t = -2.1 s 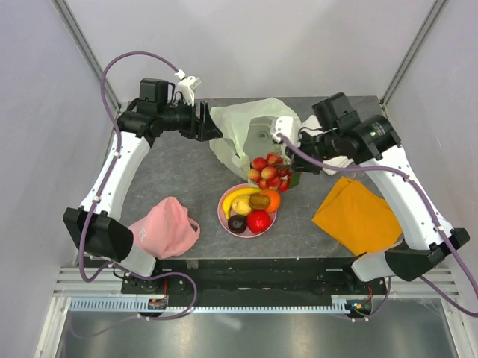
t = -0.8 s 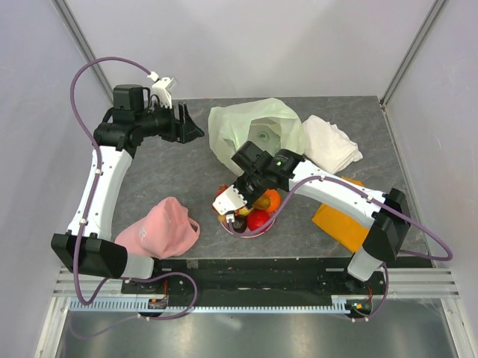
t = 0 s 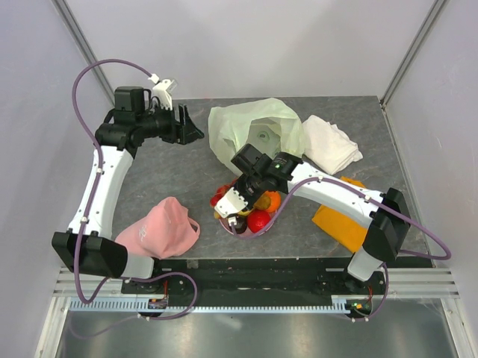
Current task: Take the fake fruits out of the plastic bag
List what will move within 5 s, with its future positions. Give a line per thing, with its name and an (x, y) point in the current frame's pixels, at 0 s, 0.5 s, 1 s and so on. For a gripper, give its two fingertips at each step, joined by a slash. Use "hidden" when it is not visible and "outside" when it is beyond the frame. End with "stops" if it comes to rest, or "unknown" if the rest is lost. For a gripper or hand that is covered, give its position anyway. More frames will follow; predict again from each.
red-yellow lychee bunch: (227, 199) (227, 198) (223, 192) (217, 182) (217, 180) (217, 179) (217, 180) (217, 182) (216, 184) stops
robot's left gripper: (189, 131)/(203, 134) (194, 157)/(207, 156) (198, 171)/(210, 168) (204, 169)/(218, 167) (205, 161)/(218, 160) (216, 156)/(226, 158) (214, 163)/(222, 165) (219, 171)/(219, 171) (213, 158)/(218, 161) (202, 179)/(214, 185) (208, 183)/(210, 184)
robot's right gripper: (245, 192)/(239, 186) (250, 192)/(240, 181) (268, 174)/(260, 158) (265, 174)/(266, 161) (266, 176)/(270, 168) (266, 174)/(271, 165) (267, 170)/(274, 162) (266, 167)/(273, 159) (266, 167)/(273, 158) (265, 164)/(272, 155) (266, 163)/(273, 154)

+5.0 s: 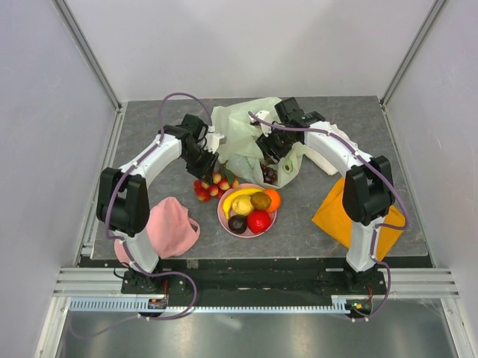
red-yellow lychee bunch: (214, 184) (217, 192) (228, 193) (235, 196) (235, 197) (231, 205) (228, 205) (225, 204) (228, 207) (228, 212) (228, 212)
robot's left gripper: (208, 182)/(211, 184) (210, 175)/(214, 177) (223, 177)/(226, 179) (232, 179)/(234, 181) (232, 182)/(233, 185) (227, 196)/(228, 199) (224, 195)/(226, 199) (226, 190)/(229, 195) (221, 185)/(221, 191) (227, 196)/(226, 203) (235, 191)/(234, 198)

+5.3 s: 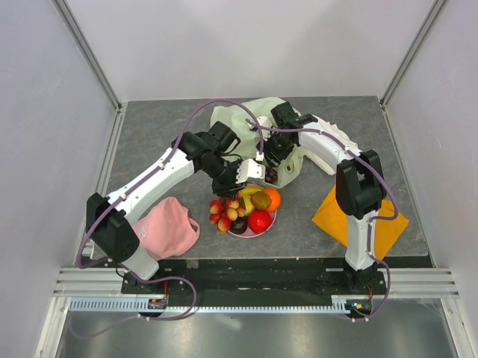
red-yellow lychee bunch: (227, 212) (229, 210) (227, 208) (230, 206) (236, 205) (235, 204) (230, 204) (226, 201) stops
dark purple grape bunch: (269, 172) (269, 172) (269, 172) (269, 172) (269, 172) (269, 172) (269, 172) (269, 172) (269, 172) (273, 173) (282, 174)
robot's left gripper: (237, 191)/(236, 198) (236, 188)/(235, 195) (231, 194)/(230, 201) (232, 191)/(232, 198) (241, 189)/(241, 197) (238, 197)/(238, 204) (239, 192)/(240, 208) (218, 144)/(231, 160) (208, 136)/(225, 143) (206, 135)/(223, 143) (203, 134)/(220, 141)
robot's right gripper: (270, 166)/(278, 157) (269, 164)/(277, 154) (269, 165)/(277, 155) (269, 165)/(277, 155) (269, 165)/(276, 156) (268, 165)/(276, 156) (267, 164)/(274, 154) (267, 164)/(275, 153) (269, 170)/(277, 159) (267, 178)/(274, 168) (270, 164)/(271, 163)

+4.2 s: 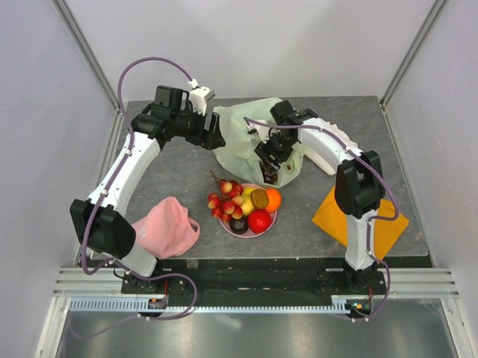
dark purple grape bunch: (269, 172) (277, 174) (286, 175) (291, 174) (289, 173) (287, 166) (276, 147) (264, 157) (248, 183) (253, 195) (253, 202)
pale green plastic bag: (258, 140) (261, 143) (263, 146) (265, 147) (262, 145) (259, 140) (258, 132) (253, 137) stops
robot's left gripper: (208, 136)/(225, 143) (204, 134)/(220, 141) (202, 132)/(219, 139) (214, 128)/(230, 136) (244, 128)/(255, 134) (222, 116)/(222, 116) (215, 103)/(229, 106) (201, 88)/(217, 93) (190, 93)/(208, 99) (188, 102)/(206, 108) (188, 103)/(206, 109)
robot's right gripper: (268, 174)/(275, 163) (269, 174)/(270, 172) (275, 151)/(275, 151) (284, 163)/(284, 162) (281, 165)/(282, 164) (286, 160)/(286, 159) (274, 127)/(274, 126) (260, 128)/(260, 128) (245, 165)/(245, 164) (249, 182)/(249, 181) (248, 184)/(248, 183)

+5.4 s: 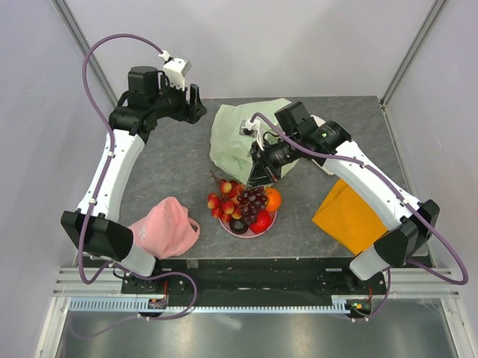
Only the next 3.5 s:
pale green plastic bag: (253, 140) (254, 140) (255, 140) (255, 140) (255, 140) (255, 140) (253, 138) (243, 122)
robot's left gripper: (189, 103)/(206, 110) (189, 106)/(206, 112) (194, 117)/(210, 123) (198, 126)/(212, 131) (199, 128)/(214, 133) (200, 127)/(214, 132) (186, 127)/(207, 136) (174, 134)/(196, 141)
robot's right gripper: (247, 186)/(247, 185) (247, 193)/(248, 192) (250, 184)/(250, 183) (247, 179)/(247, 178) (245, 177)/(249, 173) (251, 160)/(258, 154) (294, 190)/(297, 182) (270, 130)/(279, 119)

